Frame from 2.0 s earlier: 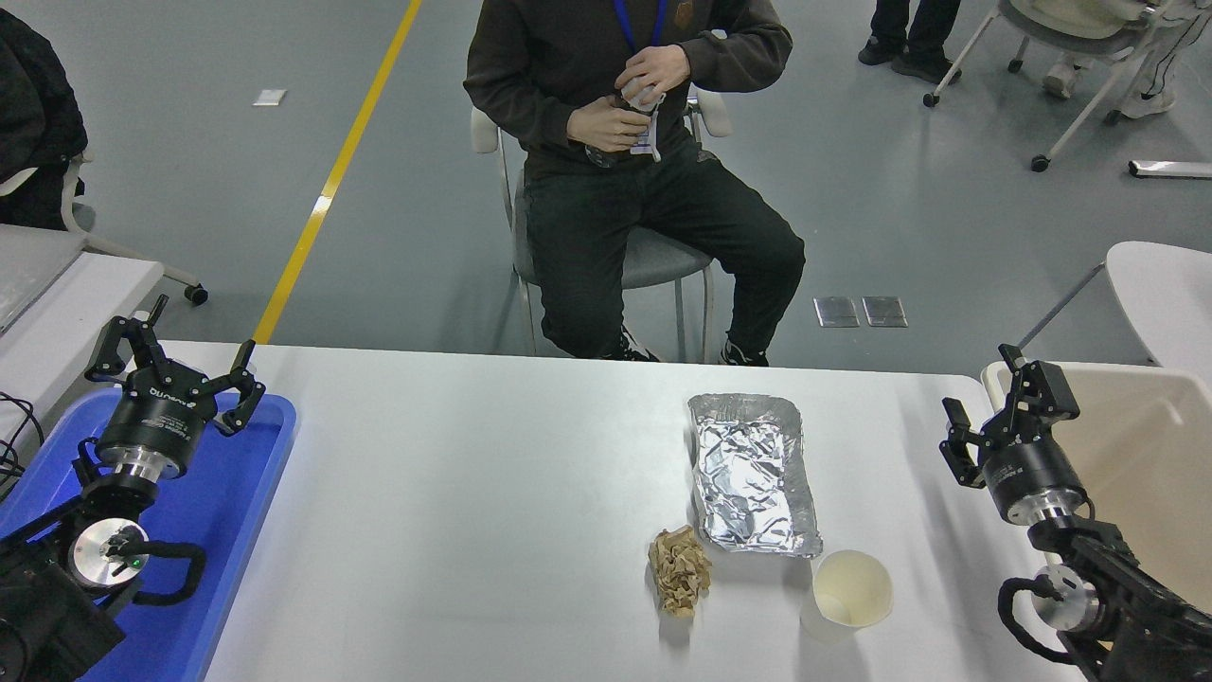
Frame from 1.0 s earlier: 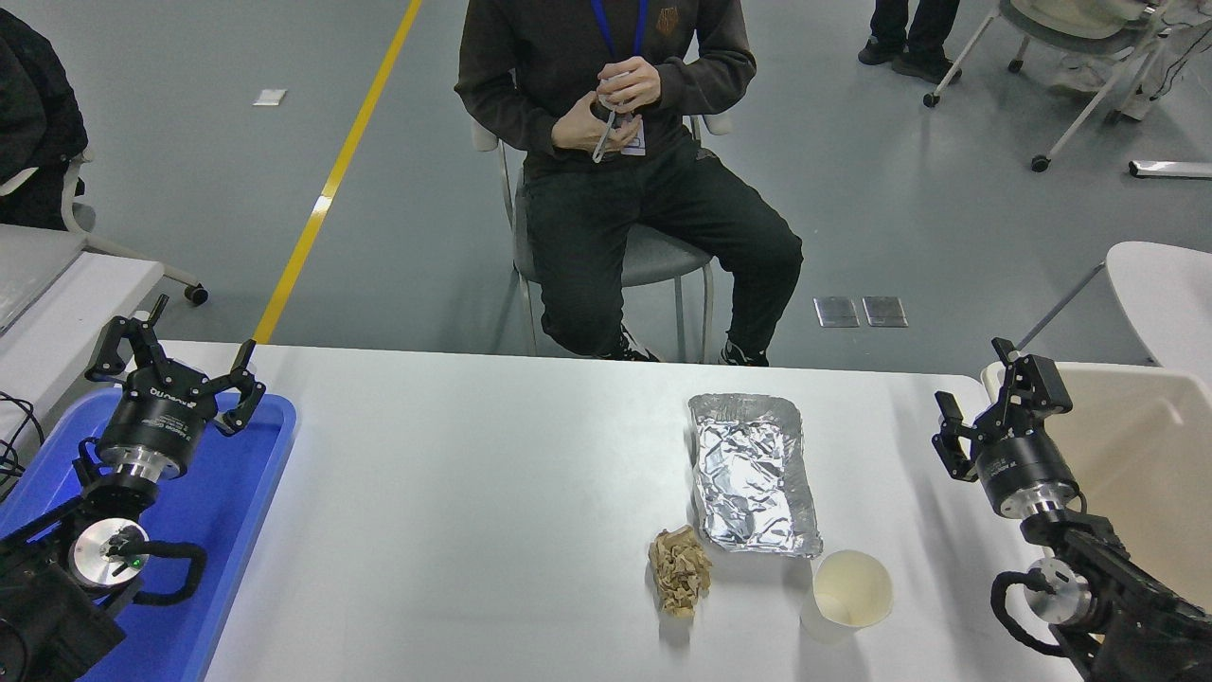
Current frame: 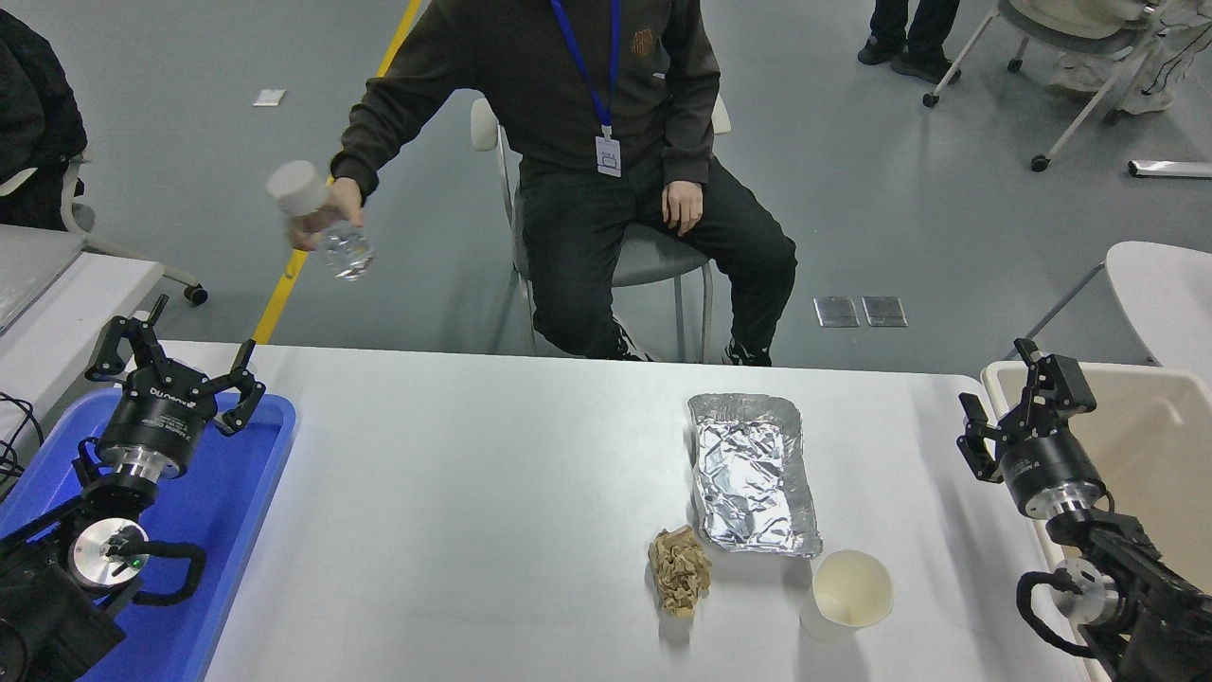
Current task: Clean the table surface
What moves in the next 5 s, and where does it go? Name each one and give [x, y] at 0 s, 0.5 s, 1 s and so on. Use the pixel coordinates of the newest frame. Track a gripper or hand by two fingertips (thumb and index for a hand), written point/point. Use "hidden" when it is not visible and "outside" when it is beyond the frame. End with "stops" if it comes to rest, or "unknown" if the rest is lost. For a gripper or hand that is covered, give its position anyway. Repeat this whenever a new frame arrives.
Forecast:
white paper cup: [848, 593] [848, 593] [848, 593] [848, 593] [848, 593] [848, 593] [848, 593] [848, 593] [852, 590] [856, 578] [861, 559]
clear bottle with white cap: [322, 220] [19, 338] [6, 364] stops
left hand: [337, 205]/[303, 235] [45, 320]/[16, 288] [215, 298]/[188, 302] [555, 159]/[554, 176] [591, 15]/[610, 2] outside [585, 4]/[595, 0] [587, 4]/[596, 0] [617, 20]/[624, 30] [667, 91]/[667, 120] [671, 211]/[668, 237]
right hand: [665, 210]/[672, 225] [654, 214]/[665, 231] [646, 231]/[655, 247] [636, 262]/[645, 280] [646, 268]/[655, 285] [646, 266]/[655, 281] [646, 265]/[655, 280] [646, 265]/[655, 280] [645, 264]/[654, 280] [648, 256]/[654, 275] [659, 237]/[657, 265]
robot's right gripper: [1022, 334]/[971, 385] [1027, 292]/[1008, 351] [986, 304]/[1019, 339] [913, 415]/[948, 411] [890, 547]/[924, 508] [858, 588]/[889, 545] [842, 593]/[871, 552] [842, 591]/[861, 565] [852, 580]/[852, 580] [857, 574]/[857, 574] [859, 542]/[859, 542]

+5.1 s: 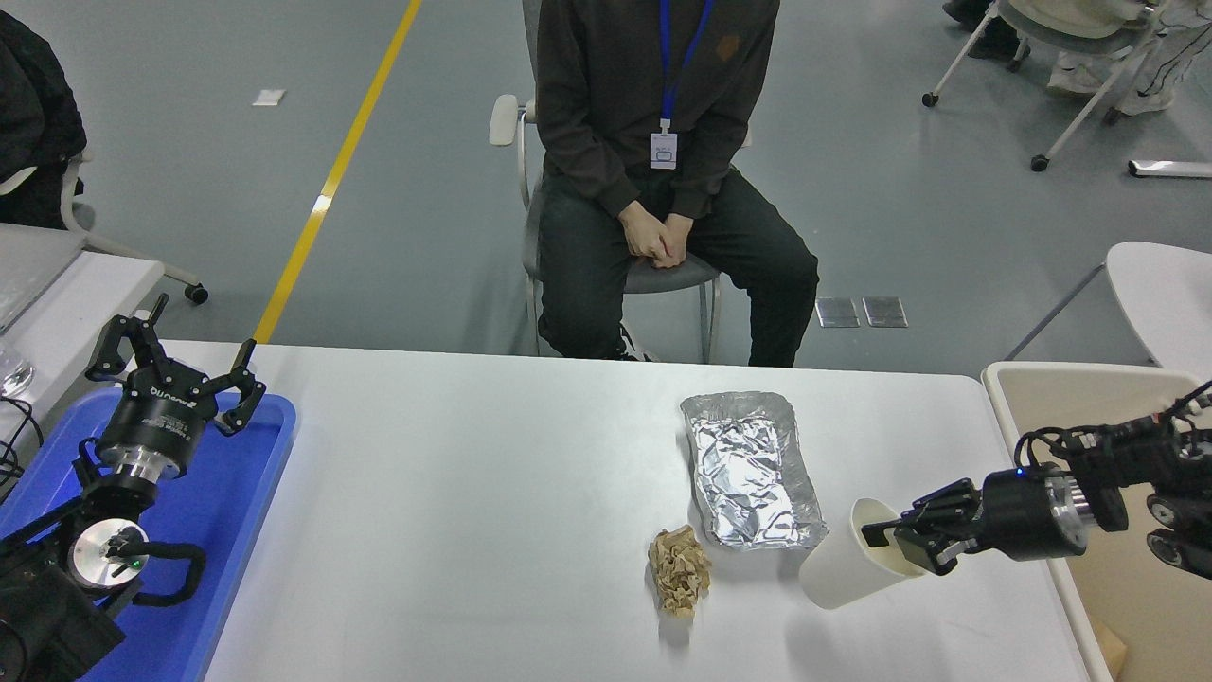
white paper cup: [862, 555] [854, 489] [845, 398] [925, 310] [1051, 303] [1133, 346] [1185, 415] [1189, 480] [1167, 512] [1161, 521] [1151, 521]
left hand: [672, 235]/[669, 260] [672, 231]/[670, 254] [661, 231]/[652, 245] [657, 229]/[648, 241] [547, 171]/[532, 181] [548, 136]/[525, 148] stops
right hand: [661, 233]/[657, 263] [667, 233]/[659, 265] [659, 240]/[665, 263] [659, 233]/[661, 254] [735, 213]/[744, 239] [743, 187]/[761, 200] [734, 183]/[746, 188] stops
robot's right gripper: [860, 545]/[860, 545] [856, 506]/[856, 506] [845, 400]/[845, 400] [920, 315]/[920, 315] [1055, 305]/[1055, 305] [1156, 351]/[1156, 351] outside outside [1195, 524]/[1195, 524] [1187, 532]/[1187, 532] [1168, 536]/[1168, 536]

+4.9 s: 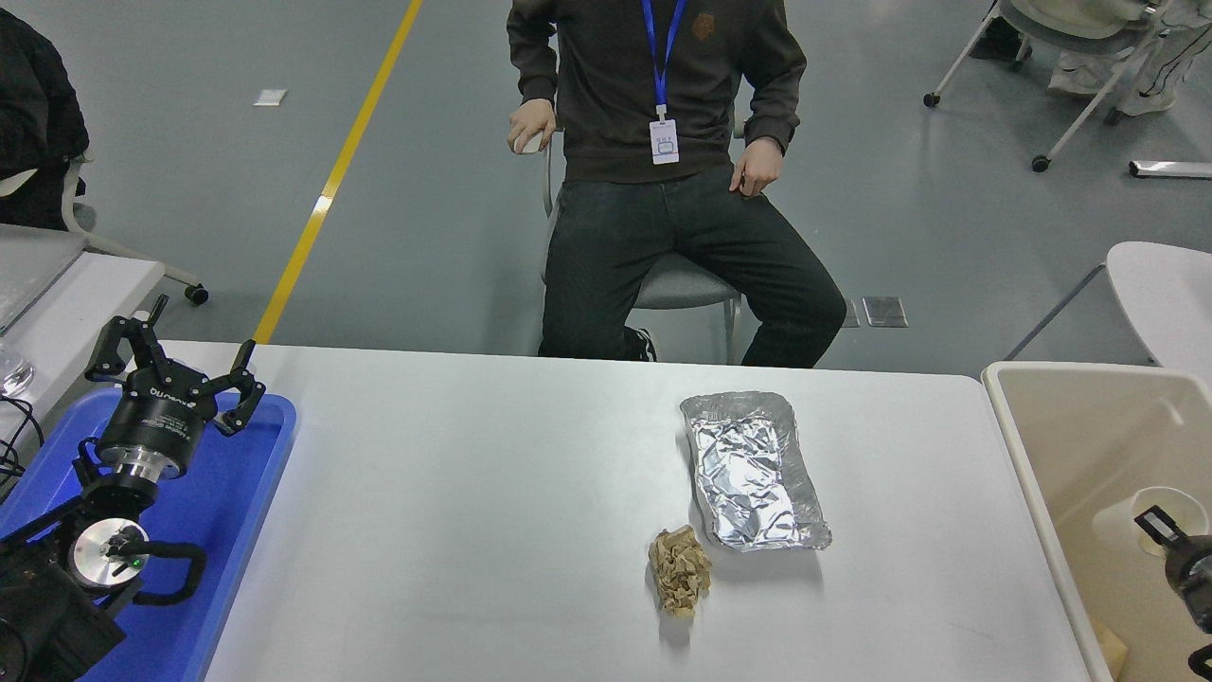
left hand: [547, 140]/[519, 150] [543, 135]/[513, 144] [543, 134]/[513, 144] [543, 134]/[513, 144] [543, 134]/[513, 144] [538, 133]/[508, 140] [524, 122]/[494, 125] [514, 107]/[484, 108] [506, 90]/[475, 90] stops
right hand: [733, 186]/[744, 191] [725, 184]/[737, 189] [725, 184]/[737, 189] [723, 184]/[737, 189] [723, 184]/[737, 189] [716, 182]/[729, 189] [695, 176]/[707, 184] [672, 168]/[685, 178] [649, 159]/[660, 170] [643, 156]/[653, 167] [656, 158]/[667, 170]
robot's right gripper: [1169, 536]/[1169, 536] [1151, 505]/outside [1204, 437]/outside outside outside outside/[1163, 191] [1100, 162]/[1024, 222] [1048, 269]/[978, 317] [1039, 295]/[970, 341] [1041, 277]/[980, 330] [1008, 249]/[979, 312]

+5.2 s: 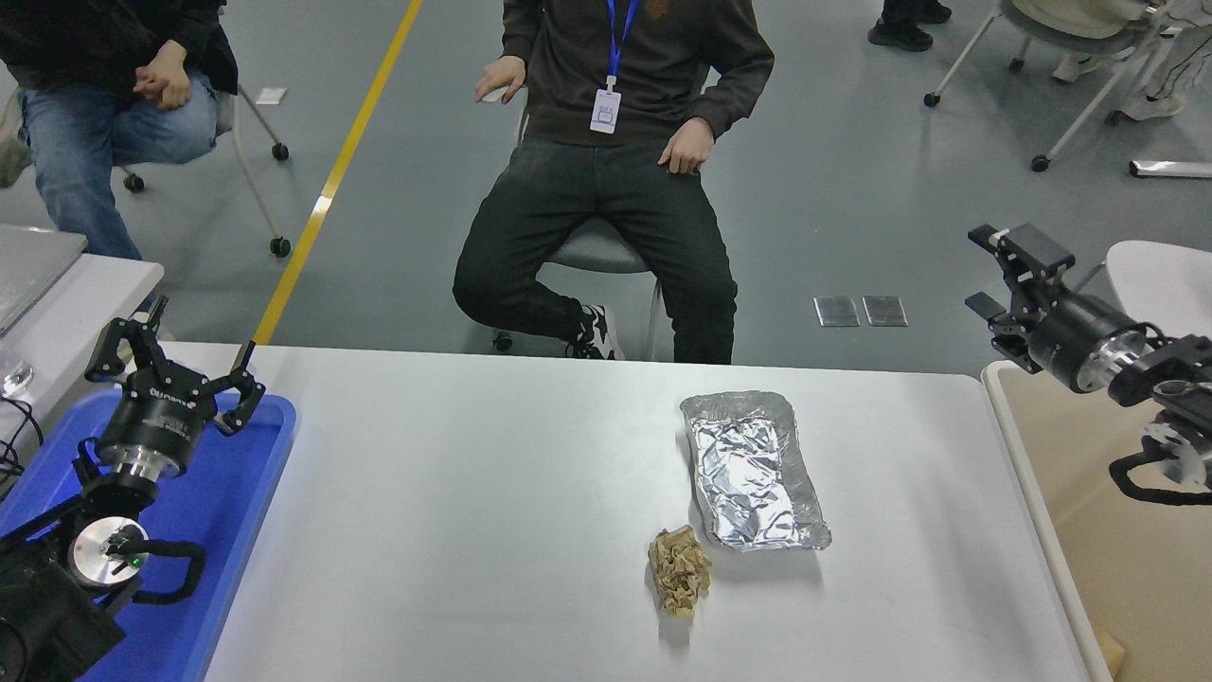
aluminum foil tray: [752, 472] [752, 472] [752, 472] [752, 472] [752, 472] [752, 472] [752, 472] [750, 472] [749, 464] [762, 438] [786, 384]
robot's right gripper: [978, 232]/[970, 294] [911, 275]/[945, 310] [848, 373]/[890, 383] [795, 445]/[839, 440] [779, 482]/[814, 475] [763, 476]/[800, 468] [758, 479]/[789, 470] [770, 471]/[770, 471] [779, 469]/[779, 469] [785, 443]/[785, 443] [815, 384]/[815, 384]

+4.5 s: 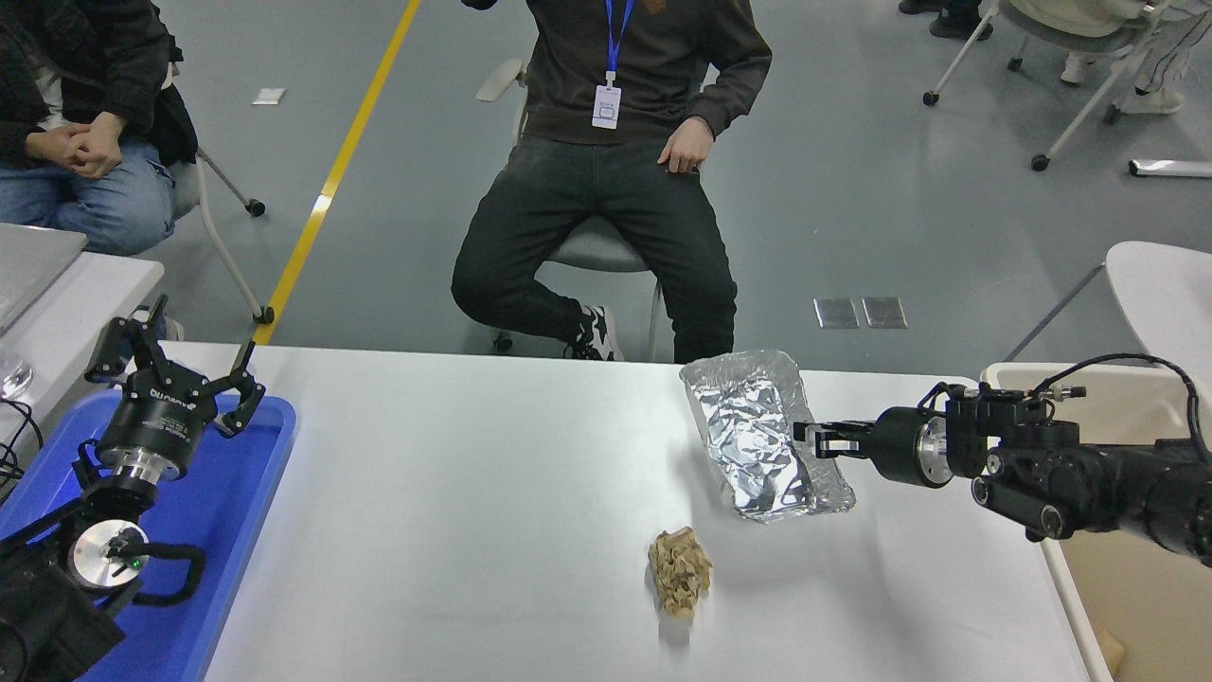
aluminum foil tray: [763, 436] [788, 381] [804, 342] [879, 317] [997, 312] [1111, 359] [1177, 417] [1180, 463] [1154, 492] [1140, 502] hidden
left hand: outside outside outside outside outside outside [520, 75]/[492, 76] [507, 101]/[477, 102] [515, 98]/[496, 109] [524, 120]/[512, 139] [528, 124]/[514, 135]
right hand: [661, 159]/[672, 170] [661, 159]/[672, 170] [661, 159]/[672, 170] [660, 160]/[671, 171] [659, 161]/[671, 172] [661, 159]/[672, 170] [660, 159]/[671, 170] [664, 156]/[676, 165] [677, 146]/[689, 155] [701, 144]/[711, 155] [711, 127]/[723, 136]
robot's right gripper: [785, 443]/[785, 443] [817, 382]/[817, 382] [839, 341]/[839, 341] [862, 318]/[862, 318] [1009, 319]/[1009, 319] [1140, 372]/[1140, 372] outside outside [1203, 528]/[1203, 528] [1190, 535]/[1190, 535] [1175, 507]/outside

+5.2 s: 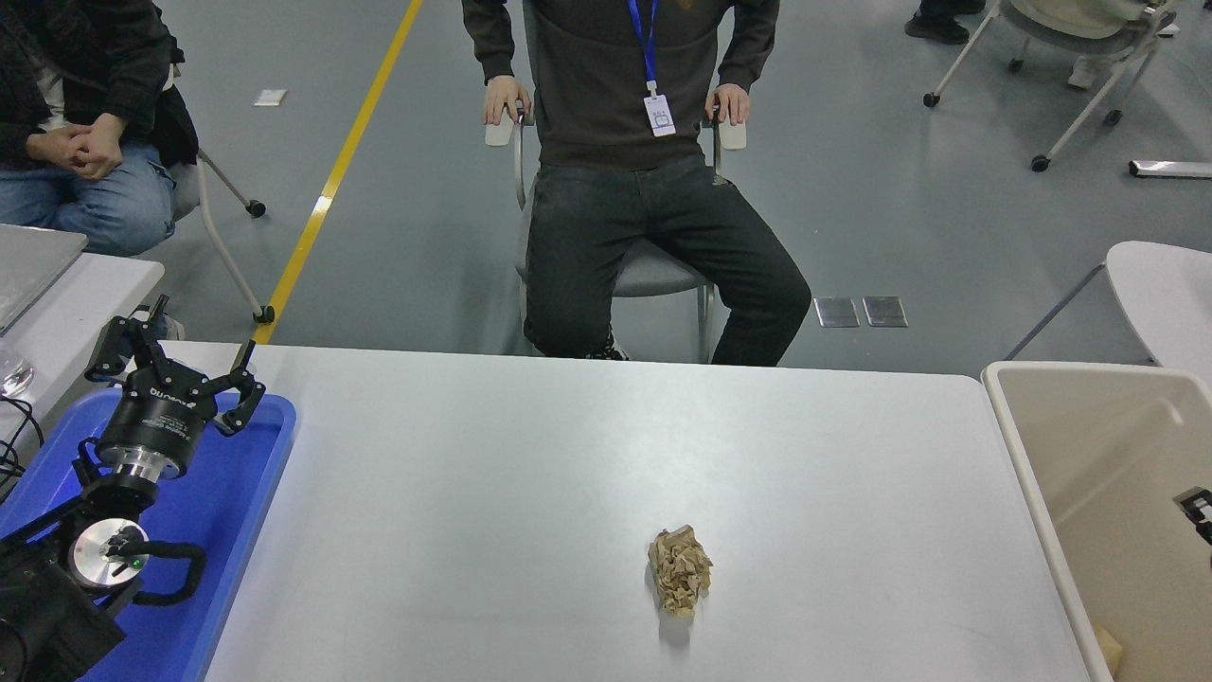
left hand: [528, 116]/[513, 119] [525, 100]/[508, 100] [526, 95]/[509, 89] [530, 85]/[514, 79] [533, 76]/[518, 68] [536, 65]/[521, 57] stops
robot's right gripper: [1183, 495]/outside outside outside [1186, 108]/[1151, 192] [1104, 62]/[1039, 148] [984, 166]/[932, 241] [964, 264]/[915, 327] [977, 300]/[928, 359] [948, 256]/[927, 324] [796, 400]/[843, 414] [724, 538]/[774, 512]

